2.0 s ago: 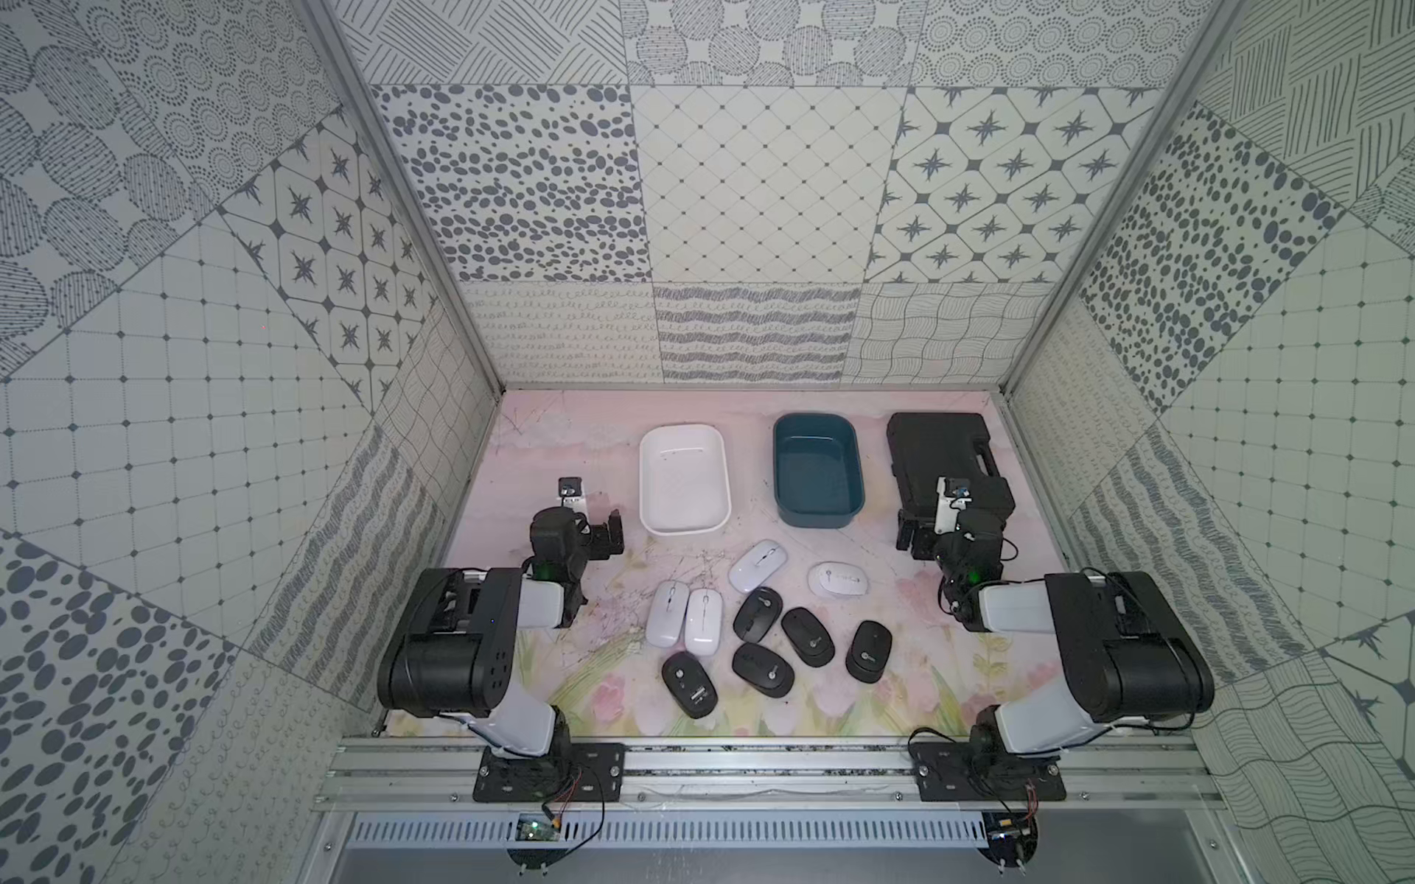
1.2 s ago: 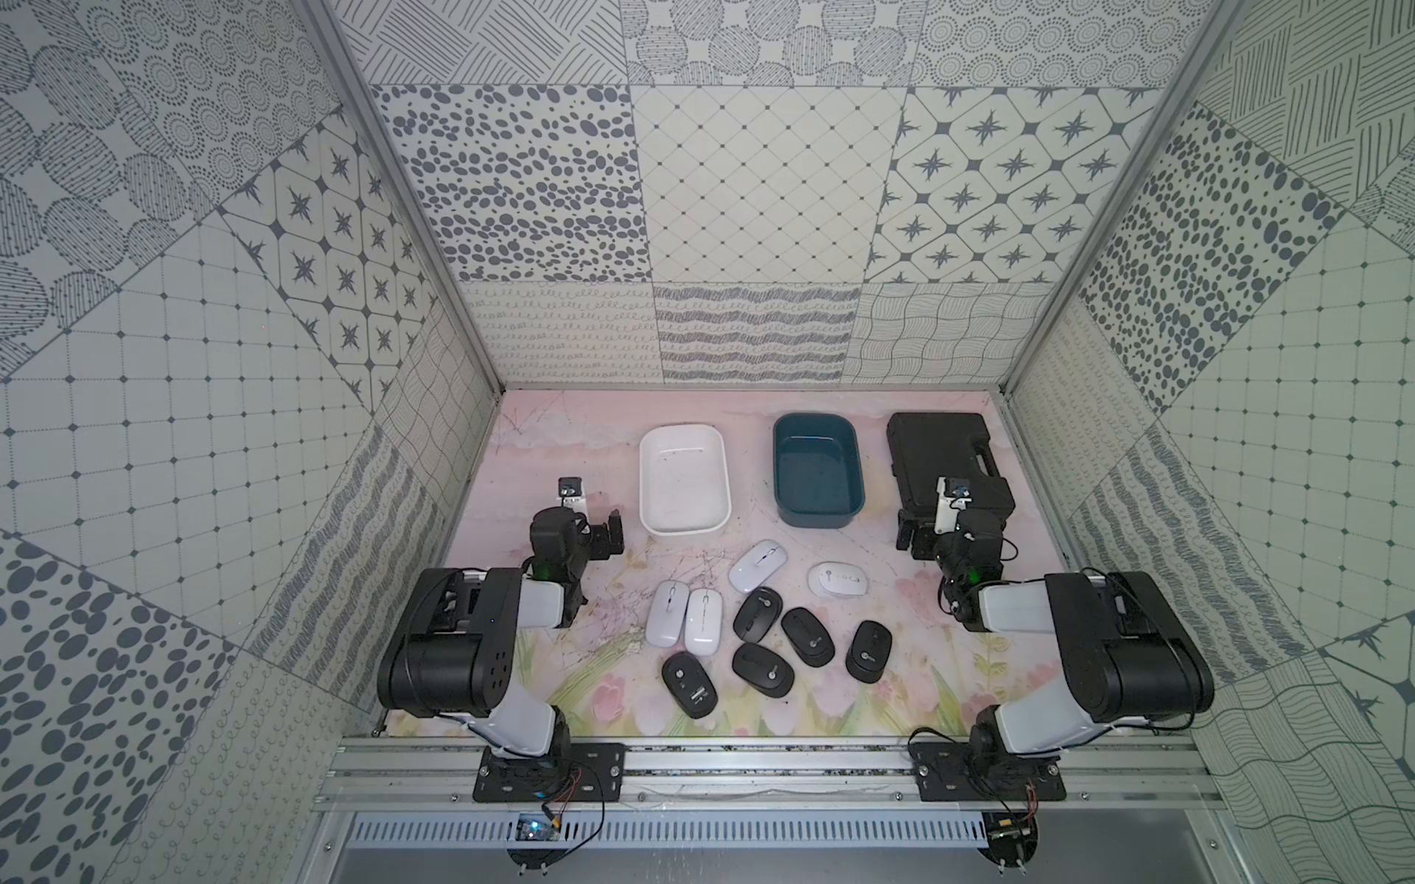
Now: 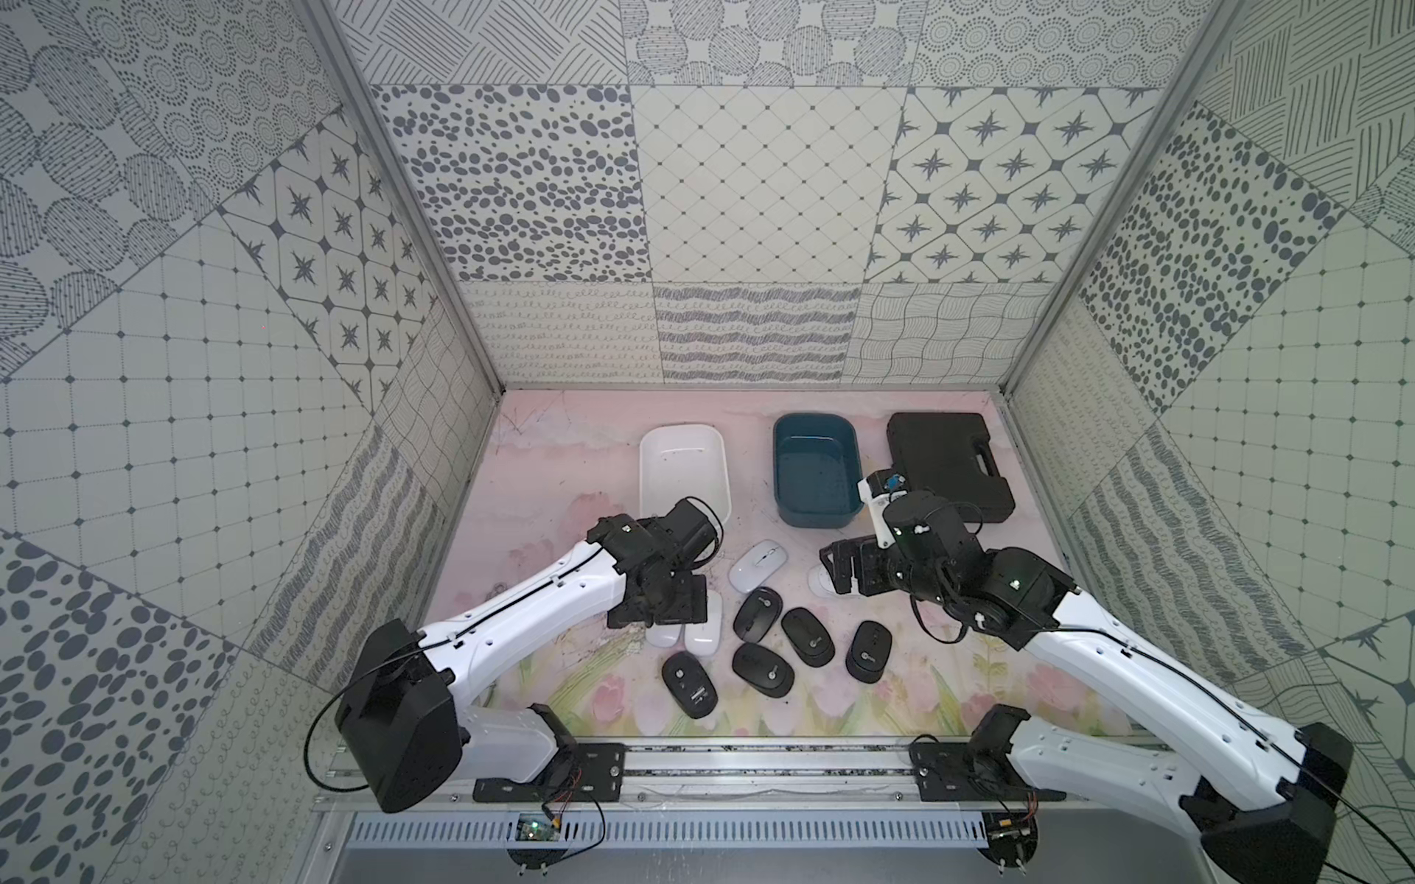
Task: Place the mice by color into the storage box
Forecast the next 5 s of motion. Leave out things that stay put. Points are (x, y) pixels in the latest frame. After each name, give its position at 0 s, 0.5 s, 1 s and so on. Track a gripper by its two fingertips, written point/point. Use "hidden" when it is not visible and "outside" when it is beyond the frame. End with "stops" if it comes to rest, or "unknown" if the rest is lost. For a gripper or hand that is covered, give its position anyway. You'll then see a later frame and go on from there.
white mouse: (665, 612) hidden hidden (657, 609) (657, 608) (657, 600) (659, 570) (674, 512) (677, 493) stops
left gripper: (612, 623)/(703, 619) (606, 645)/(694, 642) (615, 639)/(697, 637) (620, 620)/(696, 619) (622, 612)/(687, 614) (625, 603)/(686, 605) (624, 576)/(687, 578) (643, 517)/(703, 519) (651, 494)/(705, 496) stops
right gripper: (823, 550)/(838, 592) (828, 556)/(844, 598) (831, 564)/(847, 606) (828, 566)/(844, 608) (824, 565)/(842, 607) (822, 564)/(840, 606) (820, 564)/(840, 606) (822, 569)/(840, 611) (842, 579)/(847, 623) (853, 602)/(856, 648) (851, 612)/(856, 656)

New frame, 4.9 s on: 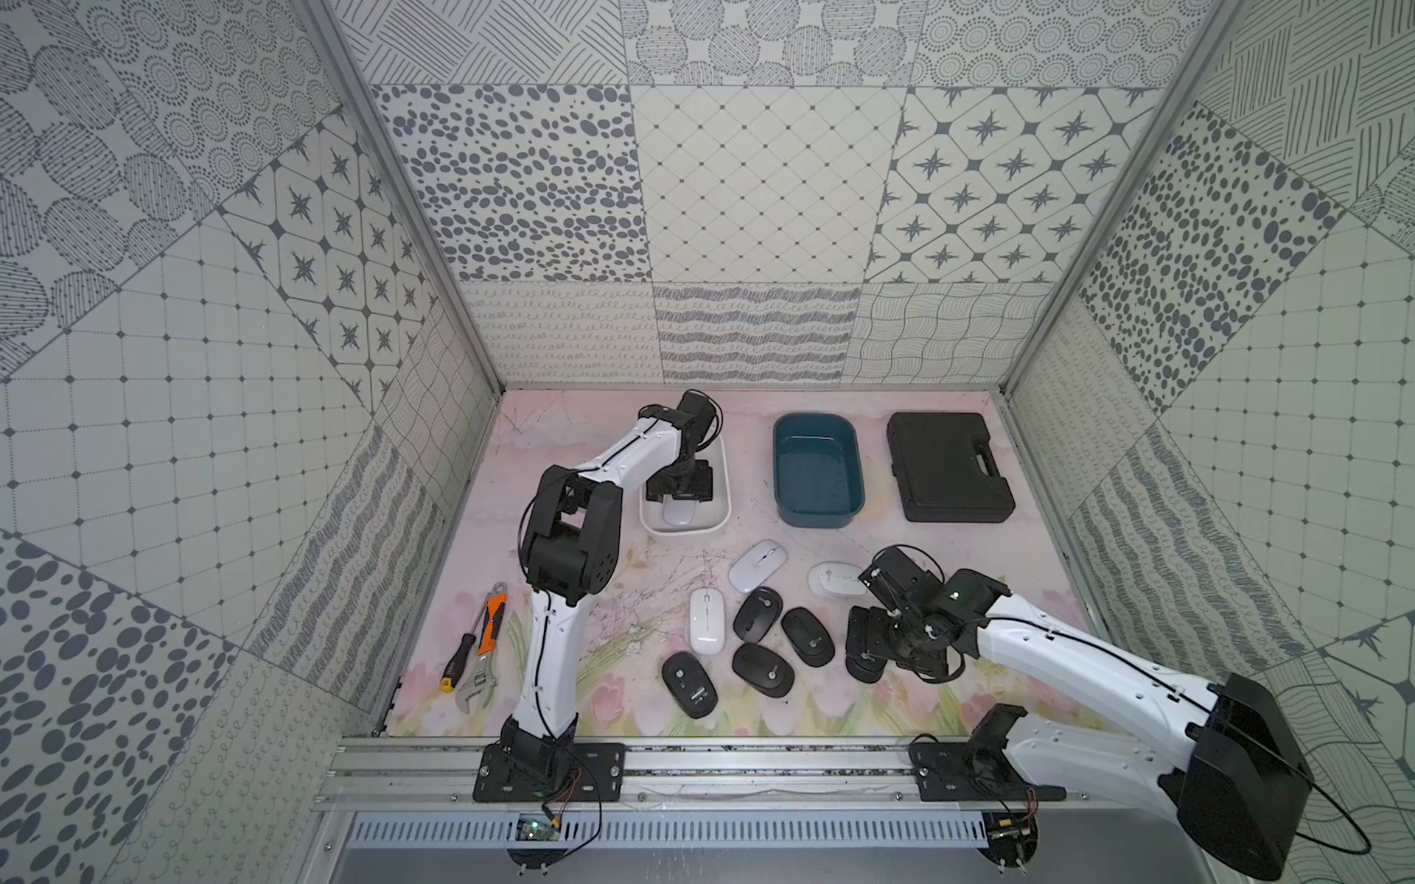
black mouse: (869, 650) (869, 650) (869, 650) (869, 650) (871, 650) (878, 641) (858, 557) (836, 491) (830, 473) (834, 477) (836, 488)
left gripper: (650, 497)/(710, 497) (641, 475)/(712, 471) (691, 467)/(709, 501) (703, 477)/(704, 523) (696, 491)/(699, 539) (694, 499)/(696, 546) (685, 508)/(690, 552) (678, 514)/(683, 561) (677, 522)/(681, 569) stops
right gripper: (851, 612)/(856, 656) (849, 612)/(856, 656) (841, 635)/(897, 666) (841, 643)/(906, 666) (847, 645)/(900, 661) (856, 636)/(906, 648) (838, 553)/(887, 559) (818, 487)/(862, 491) stops

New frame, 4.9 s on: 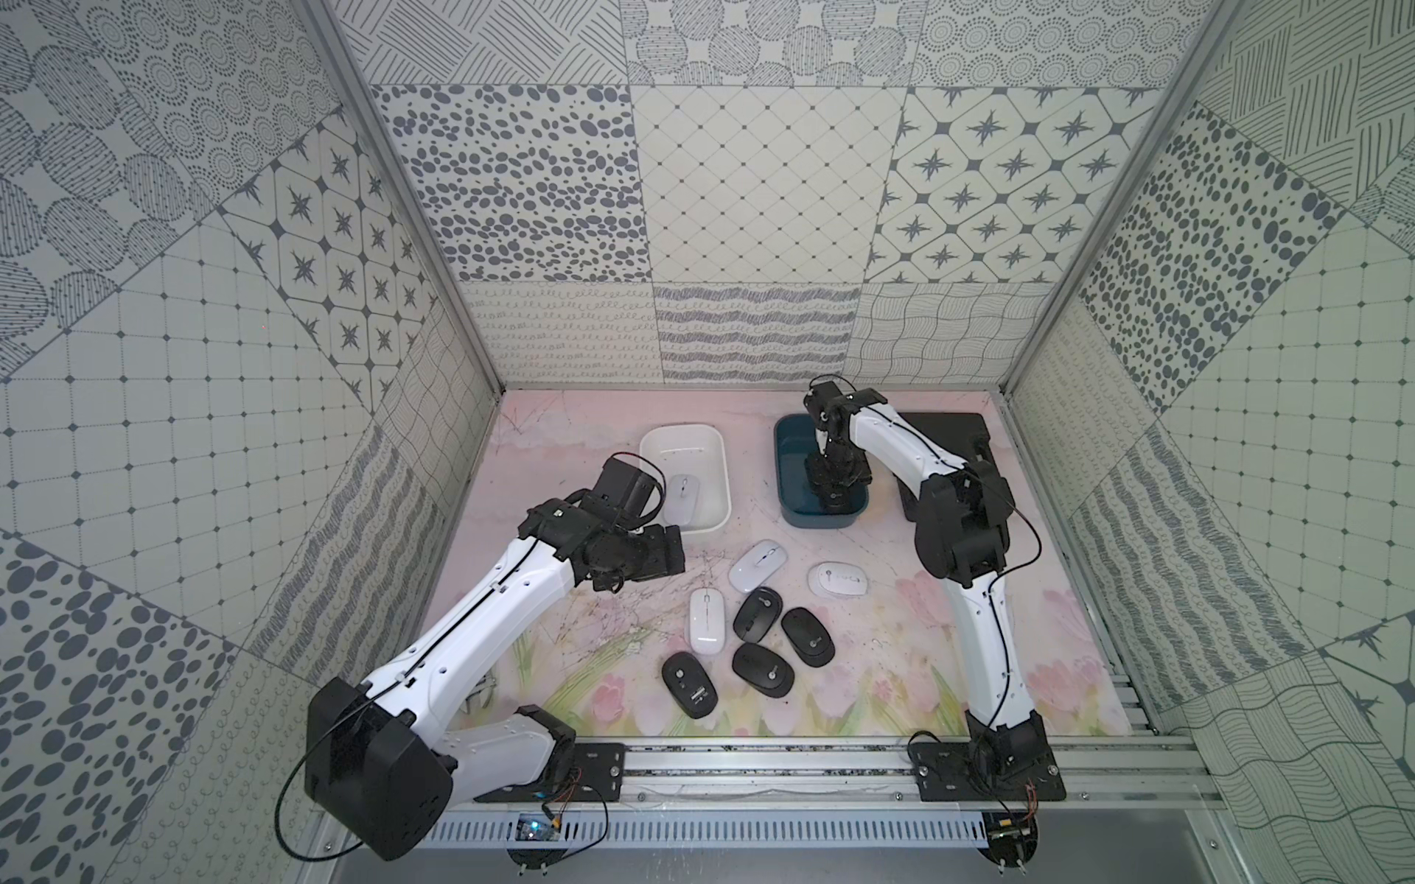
white mouse: (707, 621) (707, 621) (707, 621) (705, 621) (704, 616) (710, 590) (701, 543) (679, 487) (682, 480) (701, 489) (707, 491)
left gripper: (677, 526)/(681, 572) (681, 533)/(685, 577) (630, 614)/(712, 599) (652, 616)/(723, 606) (671, 611)/(733, 607) (674, 584)/(736, 580) (664, 536)/(725, 531) (646, 479)/(704, 475) (654, 469)/(708, 470) (673, 476)/(726, 478) (678, 479)/(731, 481)
right gripper: (811, 484)/(858, 486) (803, 464)/(867, 466) (834, 466)/(834, 508) (846, 514)/(853, 550) (855, 553)/(868, 583) (851, 554)/(866, 583) (847, 555)/(862, 583) (843, 556)/(857, 584) stops

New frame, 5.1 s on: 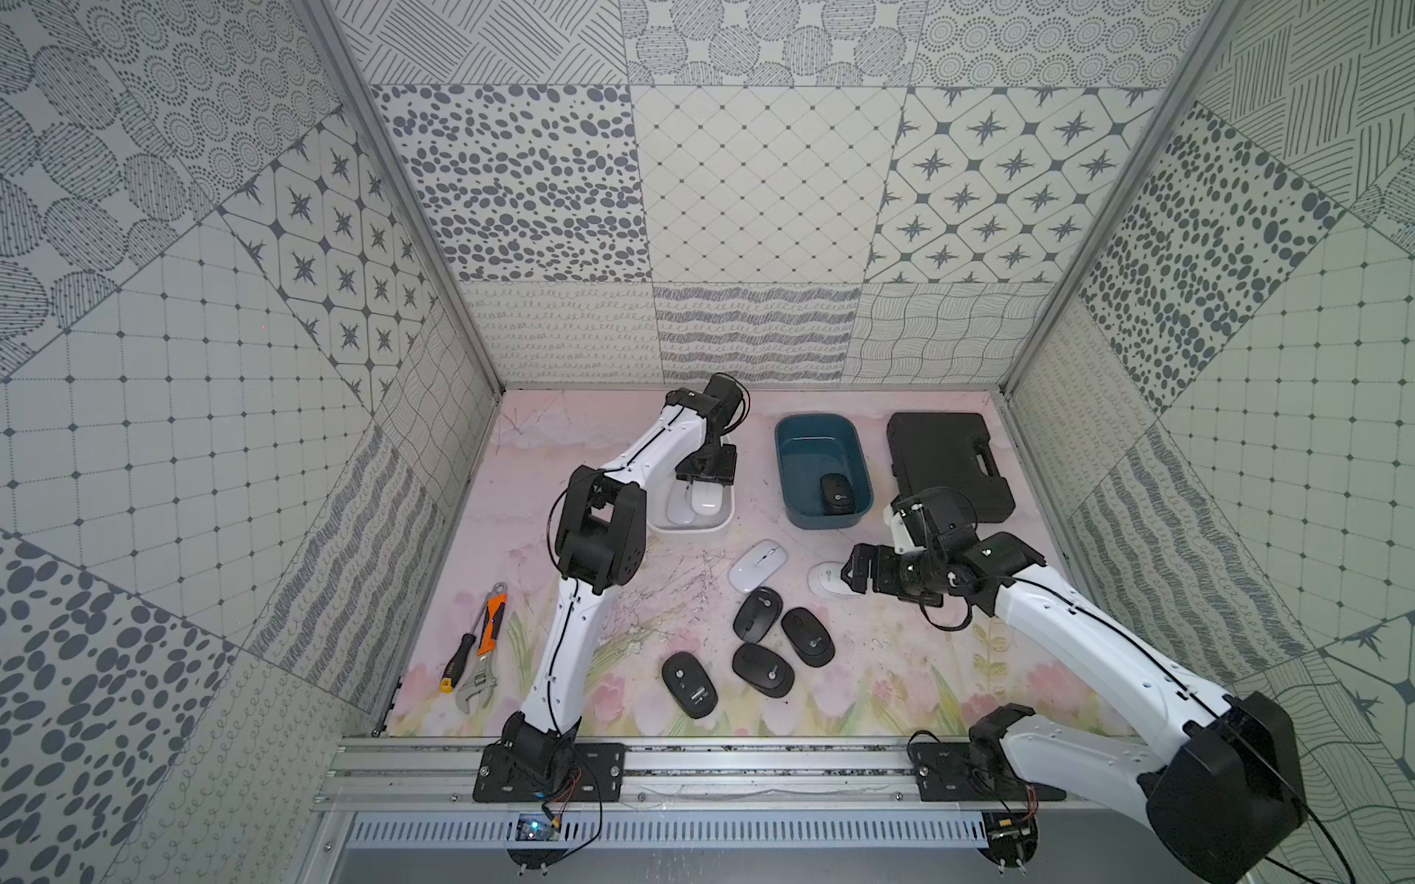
left gripper: (679, 480)/(732, 482) (675, 480)/(728, 482) (674, 480)/(727, 483) (677, 482)/(730, 484) (681, 484)/(734, 486) (679, 483)/(741, 482) (677, 482)/(747, 477) (659, 480)/(736, 469) (690, 526)/(696, 572) (678, 548)/(686, 594) (666, 570)/(676, 617)
right gripper: (842, 566)/(858, 592) (842, 567)/(858, 594) (842, 568)/(857, 595) (841, 569)/(857, 596) (840, 570)/(856, 597) (841, 571)/(857, 598) (842, 572)/(858, 599) (818, 601)/(831, 643) (787, 625)/(823, 659) (785, 632)/(827, 648) (784, 639)/(831, 638)

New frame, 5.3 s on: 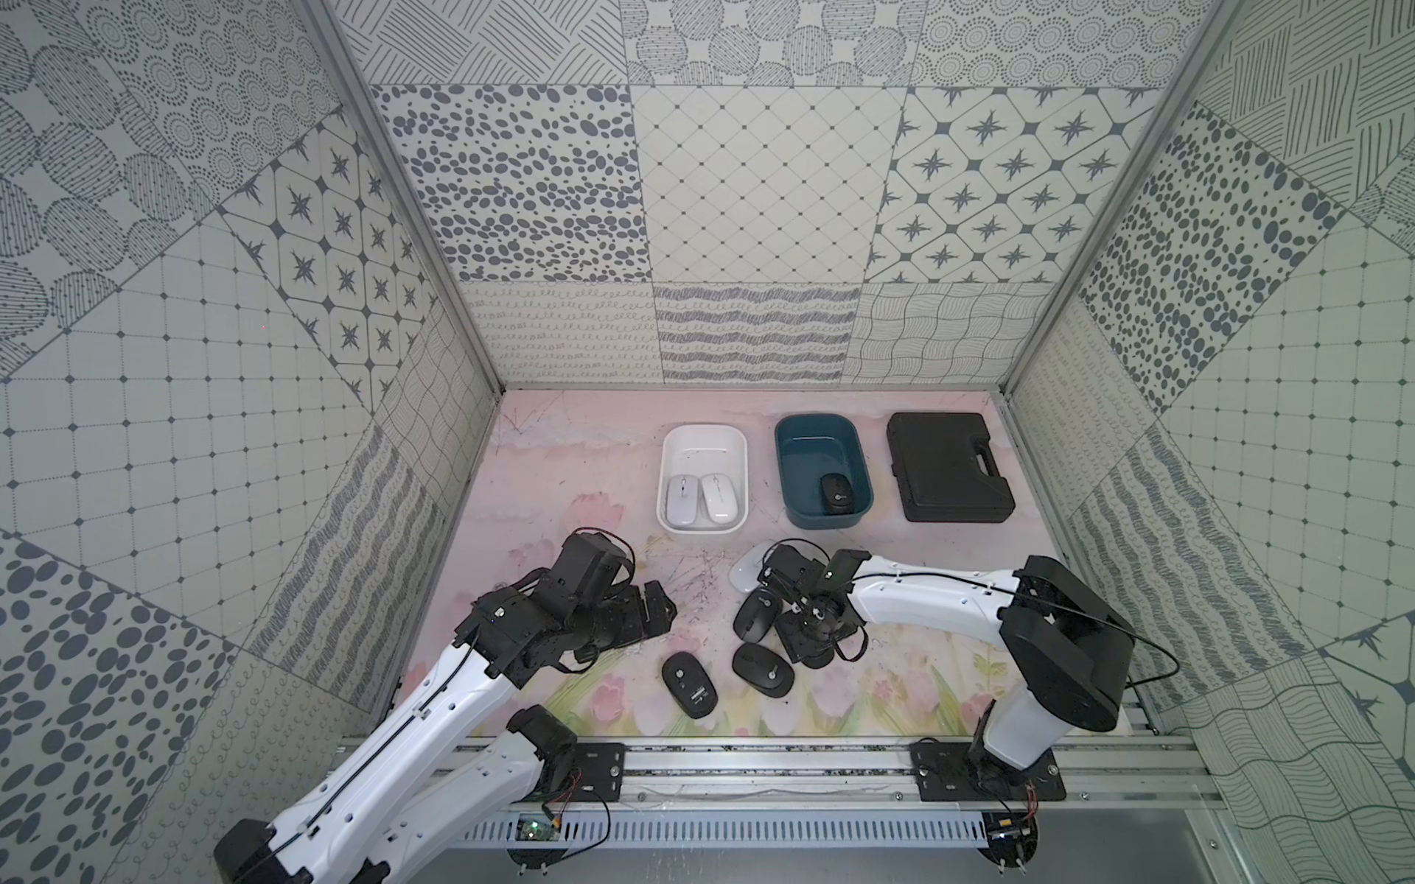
black mouse: (807, 636) (809, 599) (816, 514) (817, 474) (812, 475) (809, 476) (809, 480) (803, 486) stops
left gripper: (659, 583)/(670, 630) (660, 581)/(671, 627) (664, 578)/(673, 624) (665, 577)/(674, 624) (665, 578)/(674, 625) (665, 579)/(674, 625) (665, 579)/(674, 625) (668, 575)/(677, 621) (680, 568)/(688, 614) (704, 573)/(708, 619) (711, 604)/(711, 648)
right gripper: (783, 643)/(834, 632) (788, 606)/(836, 596) (799, 519)/(842, 513) (801, 477)/(844, 474) (795, 477)/(839, 476) (792, 478)/(836, 478) (792, 480)/(836, 480) (785, 482)/(834, 488) (790, 465)/(828, 487) (809, 464)/(815, 506) (814, 518)/(827, 556)

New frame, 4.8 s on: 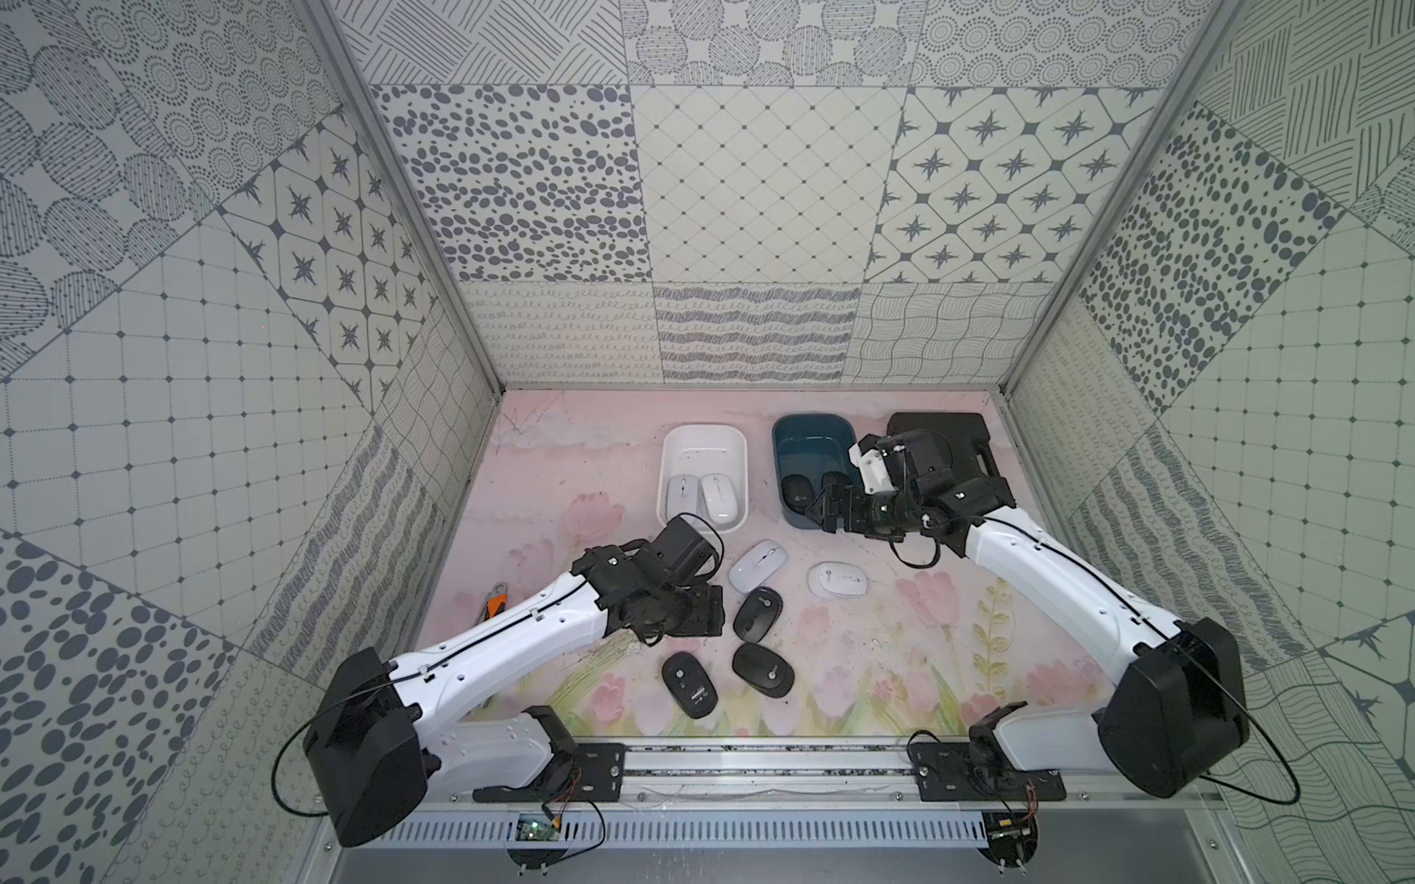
black mouse: (763, 670) (763, 670) (763, 670) (763, 670) (763, 670) (763, 670) (763, 669) (763, 663) (763, 657) (772, 575) (811, 482)
black mouse with white logo: (688, 683) (688, 683) (688, 683) (690, 679) (701, 661) (701, 654) stops
left gripper: (719, 588)/(719, 632) (699, 628)/(701, 672) (677, 674)/(670, 712) (661, 715)/(710, 700) (661, 685)/(715, 676) (669, 642)/(697, 663) (675, 608)/(682, 652) stops
right gripper: (825, 480)/(827, 528) (798, 577)/(827, 599) (801, 655)/(827, 681) (779, 673)/(807, 708) (754, 669)/(788, 709) (746, 667)/(780, 704) (738, 664)/(774, 699) (738, 659)/(774, 694) (738, 653)/(774, 688) (754, 585)/(793, 579) (794, 487)/(835, 485)

